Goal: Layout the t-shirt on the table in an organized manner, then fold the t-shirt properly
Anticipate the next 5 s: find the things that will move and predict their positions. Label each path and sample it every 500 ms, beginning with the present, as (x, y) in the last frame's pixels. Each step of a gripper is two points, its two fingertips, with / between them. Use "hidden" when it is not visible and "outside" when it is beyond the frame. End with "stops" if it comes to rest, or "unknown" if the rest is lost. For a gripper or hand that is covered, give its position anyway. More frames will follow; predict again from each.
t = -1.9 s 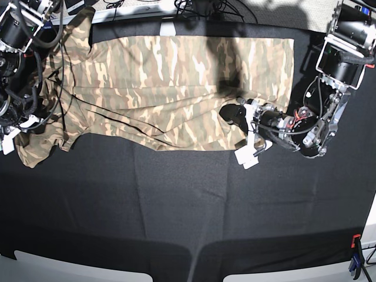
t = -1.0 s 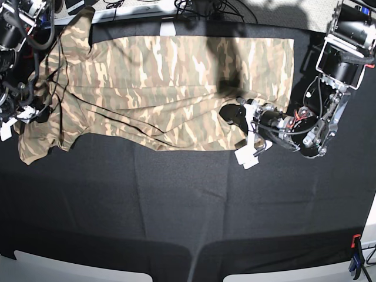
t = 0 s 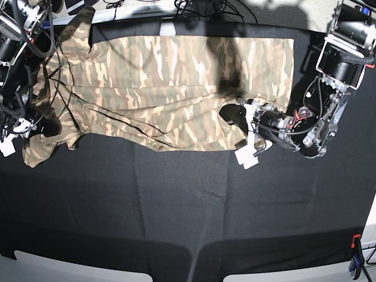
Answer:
camouflage t-shirt: (161, 92) (161, 92) (160, 94) (157, 124) (157, 138) (159, 144) (160, 148) (161, 147) (161, 145) (160, 138) (160, 133)
robot's left gripper: (224, 112)/(224, 112) (225, 121)/(224, 120) (234, 157)/(234, 156) (259, 215)/(259, 215) (277, 243)/(276, 243) (282, 234)/(282, 233) (284, 257)/(283, 257) (291, 241)/(291, 241) (288, 246)/(288, 245) (293, 254)/(280, 247) (295, 234)/(283, 229)
robot's right gripper: (55, 131)/(49, 129) (49, 147)/(49, 147) (58, 175)/(58, 175) (46, 241)/(46, 241) (51, 264)/(51, 264) (67, 281)/(67, 281) outside (51, 280)/(51, 280) (51, 279)/(51, 279) (55, 280)/(44, 277) (73, 279)/(62, 277)

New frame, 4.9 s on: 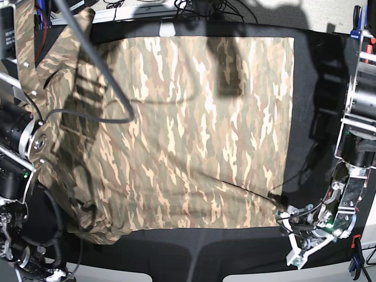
robot's left gripper: (294, 234)/(281, 228) (272, 224)/(261, 215) (260, 155)/(250, 143) (257, 90)/(248, 77) (252, 78)/(242, 65) (252, 78)/(242, 65) (252, 78)/(242, 65) (289, 63)/(281, 50) (292, 64)/(284, 51) (293, 51)/(286, 39) (306, 58)/(302, 52)
robot's right gripper: (74, 281)/(63, 280) (77, 237)/(65, 239) (96, 154)/(83, 162) (101, 95)/(89, 107) (89, 12)/(79, 25) (83, 26)/(70, 36) (85, 29)/(72, 36) (85, 29)/(72, 36) (85, 30)/(71, 36) stops

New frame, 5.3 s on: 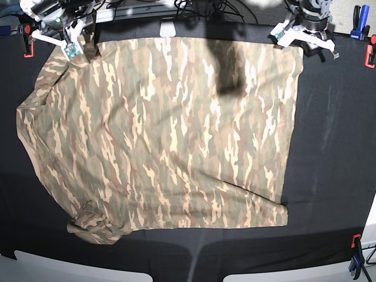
robot's left gripper: (313, 55)/(309, 50) (288, 58)/(282, 47) (291, 52)/(285, 40) (301, 60)/(297, 49) (289, 60)/(289, 59) (292, 60)/(292, 60) (293, 60)/(292, 60) (293, 65)/(293, 64) stops
robot's right gripper: (84, 33)/(70, 40) (84, 33)/(70, 40) (83, 33)/(70, 39) (83, 33)/(70, 39) (83, 32)/(70, 39) (96, 29)/(83, 38) outside/(78, 9) (73, 19)/(66, 32) (73, 9)/(68, 21) (91, 1)/(88, 13) (93, 15)/(91, 25)

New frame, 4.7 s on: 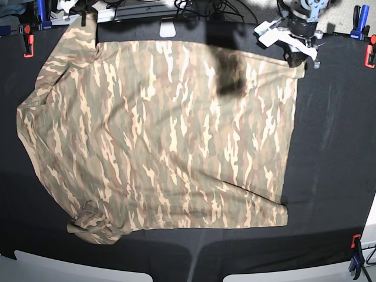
camouflage t-shirt: (161, 135) (160, 136) (160, 136) (159, 138) (159, 142) (160, 147) (160, 153) (161, 159) (160, 162) (160, 165) (160, 168)
robot's left gripper: (293, 66)/(293, 66) (293, 66)/(293, 66) (293, 66)/(293, 66) (294, 66)/(293, 66) (296, 72)/(295, 72) (285, 92)/(285, 91) (274, 111)/(273, 110) (280, 131)/(280, 131) (282, 136)/(282, 136) (283, 148)/(282, 148) (291, 160)/(290, 160)
robot's right gripper: (85, 3)/(83, 15) (95, 22)/(93, 31) (86, 21)/(86, 21) (78, 45)/(77, 46) (78, 63)/(77, 64) (78, 104)/(77, 105) (91, 139)/(90, 140) (78, 162)/(78, 162) (49, 160)/(49, 160) (65, 157)/(64, 157) (60, 177)/(60, 177)

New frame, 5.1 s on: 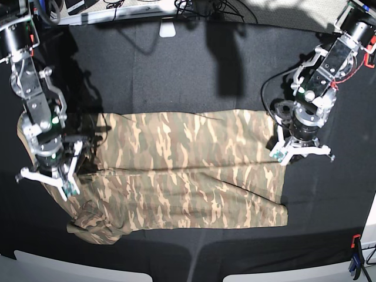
robot's left gripper: (290, 161)/(290, 161) (273, 163)/(272, 162) (279, 163)/(278, 163) (283, 169)/(272, 160) stops
robot's right gripper: (59, 184)/(59, 185) (63, 186)/(63, 187) (57, 181)/(57, 181) (57, 181)/(57, 181) (69, 171)/(53, 178) (86, 155)/(76, 160) (74, 164)/(68, 166) (76, 159)/(76, 159) (67, 178)/(67, 178) (38, 195)/(37, 195) (46, 210)/(46, 210)

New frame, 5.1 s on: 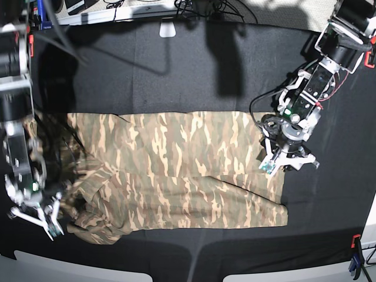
robot's left gripper: (283, 168)/(272, 159) (283, 168)/(272, 159) (284, 167)/(273, 159) (284, 167)/(273, 159) (286, 168)/(275, 159) (280, 179)/(270, 168) (291, 124)/(284, 111) (277, 122)/(270, 109) (279, 120)/(275, 110) (274, 116)/(274, 116) (274, 116)/(274, 116)
robot's right gripper: (49, 212)/(49, 212) (58, 222)/(58, 222) (37, 211)/(37, 211) (54, 218)/(54, 218) (33, 217)/(23, 224) (39, 221)/(28, 231) (51, 180)/(41, 192) (54, 172)/(44, 185) (61, 167)/(50, 180) (69, 125)/(60, 138) (46, 111)/(40, 125)

